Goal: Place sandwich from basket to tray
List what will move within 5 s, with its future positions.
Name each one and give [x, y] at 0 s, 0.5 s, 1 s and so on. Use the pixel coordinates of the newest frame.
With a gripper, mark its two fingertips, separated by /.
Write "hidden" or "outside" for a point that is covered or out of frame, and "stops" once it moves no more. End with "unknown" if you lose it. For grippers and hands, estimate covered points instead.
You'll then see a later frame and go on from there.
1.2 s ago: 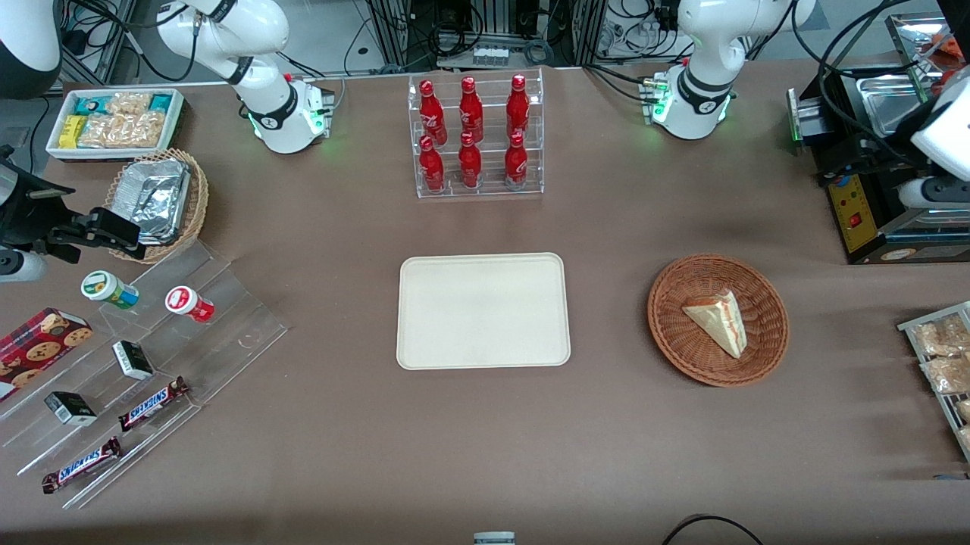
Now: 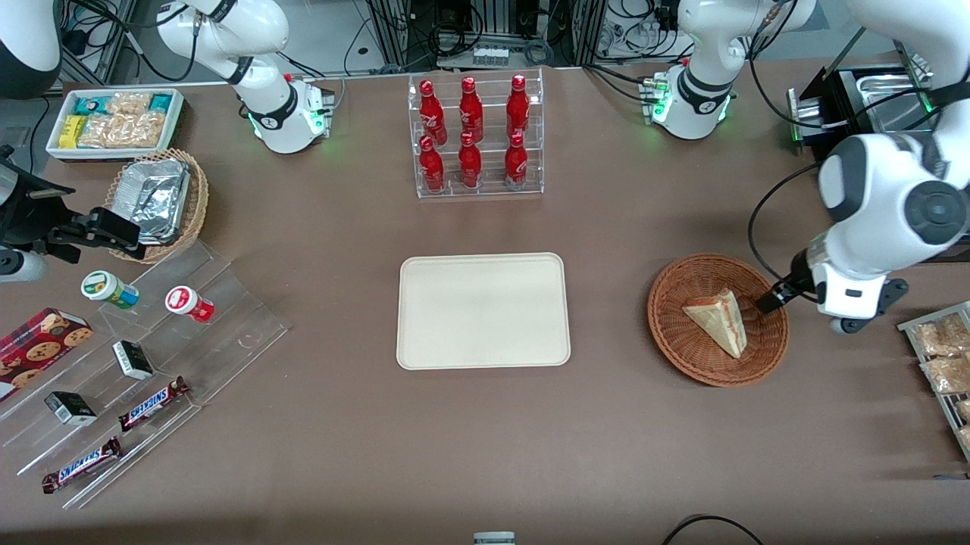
wrapped triangular sandwich: [720, 321] [720, 321] [720, 321] [726, 314] [710, 287] [626, 270] [543, 280] [504, 298] [483, 307] stops
gripper: [761, 303]/[796, 276] [733, 314]/[757, 283] [709, 321]/[731, 292] [712, 318]/[722, 305] [726, 271]/[732, 265] [618, 242]/[627, 238] [507, 253]/[515, 251] [480, 288]/[488, 286] [470, 296]/[491, 292] [475, 285]/[517, 270] [566, 257]/[612, 231]

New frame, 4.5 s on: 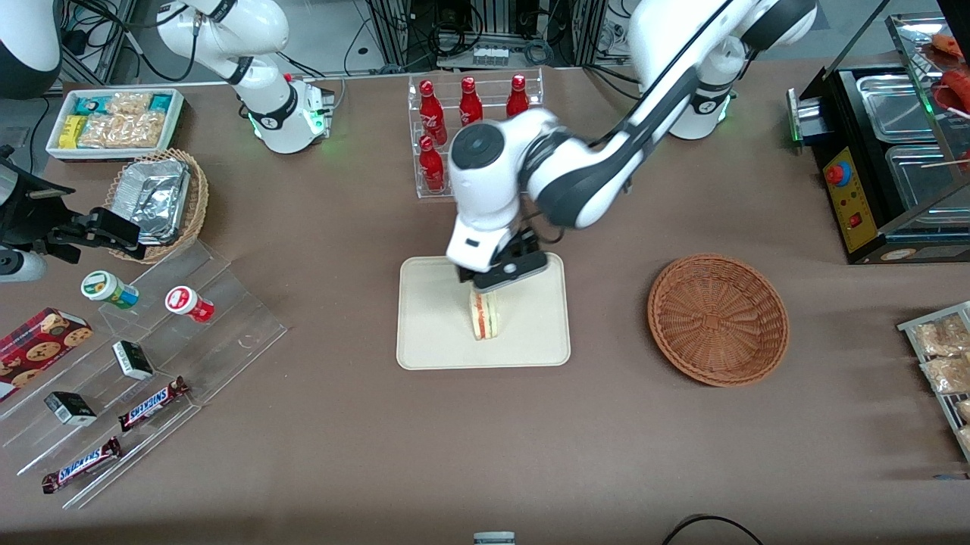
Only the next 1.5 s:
gripper: [480, 283]/[523, 266] [576, 253]/[623, 227] [714, 217]/[773, 198] [831, 189]/[893, 182]

